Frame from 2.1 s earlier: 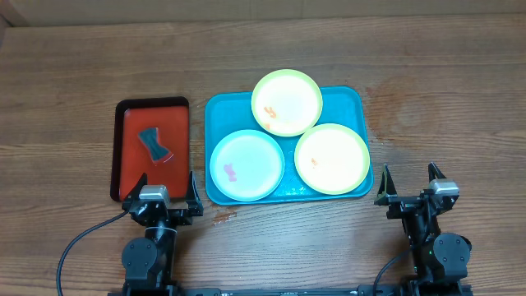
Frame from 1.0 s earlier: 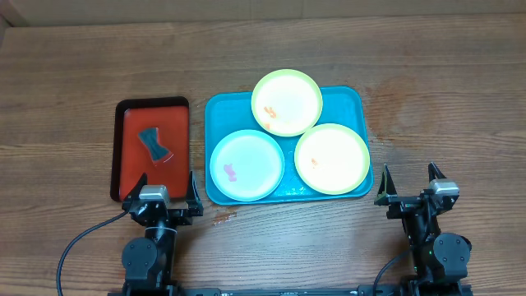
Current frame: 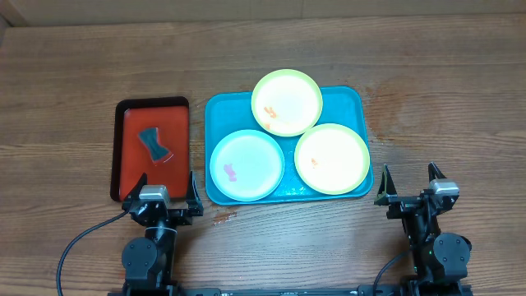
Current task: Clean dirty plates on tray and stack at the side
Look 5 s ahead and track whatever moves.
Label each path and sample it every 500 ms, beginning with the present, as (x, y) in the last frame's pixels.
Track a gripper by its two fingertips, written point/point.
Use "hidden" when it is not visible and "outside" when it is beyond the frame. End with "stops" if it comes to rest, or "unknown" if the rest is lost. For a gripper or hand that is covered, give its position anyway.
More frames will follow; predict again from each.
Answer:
left gripper: (145, 173)/(192, 171) (145, 173)/(192, 171) (145, 173)/(192, 171) (144, 172)/(192, 171) (139, 164)/(192, 170) (136, 142)/(190, 147) (134, 119)/(183, 118) (128, 119)/(158, 105) (136, 141)/(161, 125) (139, 153)/(170, 132) (141, 160)/(173, 141)

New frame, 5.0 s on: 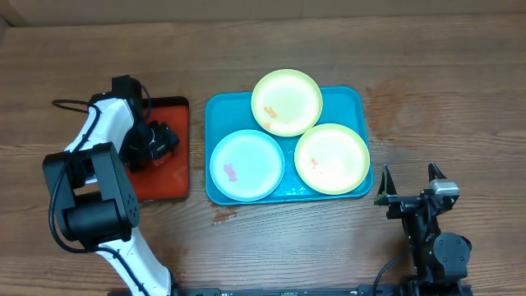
dark green and pink sponge: (155, 147) (156, 145) (145, 138) (128, 118) (138, 121) (196, 122) (257, 160) (253, 163) stops
left gripper: (141, 160)/(173, 141) (146, 150)/(166, 140) (136, 140)/(153, 131) (120, 119)/(135, 111) (130, 122)/(146, 114) (186, 123)/(203, 118) (247, 160)/(266, 160) (242, 166)/(265, 164) (189, 127)/(230, 105) (175, 125)/(225, 98) (171, 125)/(224, 97)
right gripper: (385, 164)/(431, 162) (385, 164)/(431, 162) (385, 164)/(431, 162) (385, 164)/(431, 162) (385, 164)/(431, 162) (385, 164)/(431, 162) (385, 164)/(431, 162) (385, 164)/(431, 162) (390, 163)/(438, 160) (399, 165)/(456, 142) (361, 122)/(407, 93)

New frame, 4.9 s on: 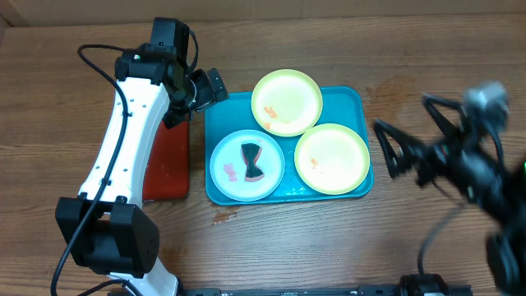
dark green and pink sponge: (252, 162) (252, 162) (252, 162) (252, 162) (252, 162) (252, 162) (252, 162) (245, 164) (226, 161) (256, 151) (244, 156)
left gripper: (171, 125)/(224, 97) (170, 127)/(224, 99) (170, 127)/(224, 99) (178, 127)/(228, 105) (214, 152)/(247, 143) (222, 166)/(256, 156) (232, 168)/(258, 159) (232, 168)/(251, 162) (217, 163)/(235, 158) (246, 156)/(262, 148) (234, 159)/(252, 152)
right gripper: (376, 123)/(426, 99) (301, 118)/(332, 72) (274, 160)/(270, 150) (277, 161)/(273, 152) stops

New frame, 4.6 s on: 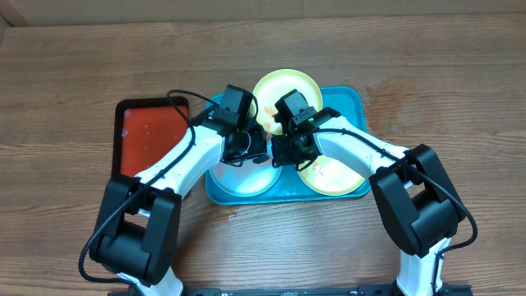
dark green and pink sponge: (261, 150) (240, 157) (220, 164) (192, 126) (130, 148) (128, 149) (128, 150) stops
light blue plate: (245, 161) (245, 162) (244, 163) (245, 148) (256, 119) (250, 118) (284, 105) (365, 87) (409, 97) (408, 101) (406, 106)
left gripper: (250, 155)/(265, 146) (231, 160)/(248, 154) (211, 166)/(231, 161) (182, 128)/(201, 123) (122, 151)/(136, 141) (121, 152)/(135, 142) (121, 153)/(135, 143) (121, 153)/(135, 143) (121, 153)/(135, 144) stops
right gripper: (277, 161)/(273, 153) (277, 161)/(273, 153) (277, 161)/(273, 153) (275, 148)/(268, 142) (279, 118)/(274, 109) (267, 112)/(261, 102) (312, 100)/(306, 92) (400, 90)/(395, 84) (431, 106)/(426, 100) (386, 103)/(381, 94) (341, 99)/(335, 89)

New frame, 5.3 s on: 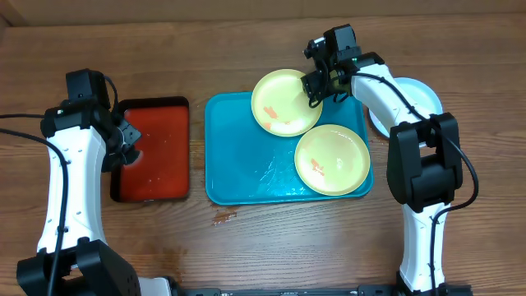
dark green and pink sponge: (131, 153) (131, 152) (141, 147) (182, 131) (224, 135) (251, 143) (242, 144) (204, 134) (150, 108) (130, 131) (129, 135)
yellow plate: (287, 103) (286, 103) (279, 114) (253, 135) (248, 139) (247, 140) (243, 138) (244, 137) (252, 126) (256, 94) (306, 90)
left gripper: (124, 156)/(138, 147) (124, 155)/(138, 146) (131, 150)/(145, 140) (173, 138)/(184, 126) (215, 139)/(227, 129) (242, 145)/(255, 136) (233, 146)/(249, 138) (198, 133)/(215, 126) (142, 108)/(158, 100) (122, 131)/(135, 123) (121, 135)/(133, 127)
right gripper: (314, 97)/(308, 86) (314, 97)/(309, 89) (309, 106)/(304, 99) (284, 121)/(279, 115) (278, 126)/(272, 120) (277, 128)/(272, 122) (275, 129)/(270, 123) (275, 128)/(270, 122) (275, 119)/(269, 113) (264, 94)/(256, 88) (324, 91)/(317, 85)

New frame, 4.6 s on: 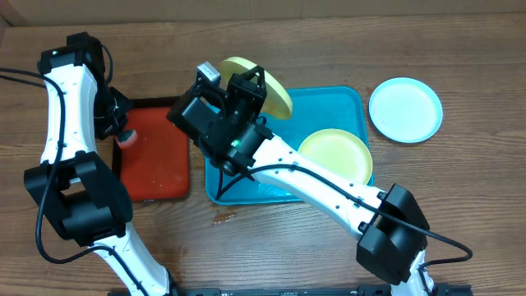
dark green and pink sponge: (126, 136) (130, 135) (134, 133) (143, 131) (146, 130) (146, 130) (147, 129) (158, 126) (211, 122) (258, 125) (272, 136)
yellow plate: (256, 88) (318, 90) (380, 92) (408, 107) stops
yellow plate: (334, 164) (334, 164) (334, 164) (334, 164) (334, 164) (334, 164) (332, 164) (317, 153) (293, 141) (279, 140) (278, 140)
left gripper: (118, 136)/(130, 127) (122, 135)/(134, 126) (126, 133)/(137, 125) (135, 131)/(146, 123) (138, 130)/(150, 122) (138, 130)/(150, 122) (139, 129)/(151, 121) (150, 126)/(161, 118) (203, 122)/(216, 115) (250, 124)/(265, 119) (263, 135)/(279, 131)
right gripper: (262, 89)/(254, 83) (340, 92)/(333, 86) (417, 96)/(412, 88) (452, 117)/(448, 109) (372, 115)/(390, 85) (353, 139)/(345, 132) (353, 142)/(346, 135) (348, 142)/(342, 135) (328, 138)/(323, 131) (311, 138)/(306, 132) (310, 138)/(306, 132)

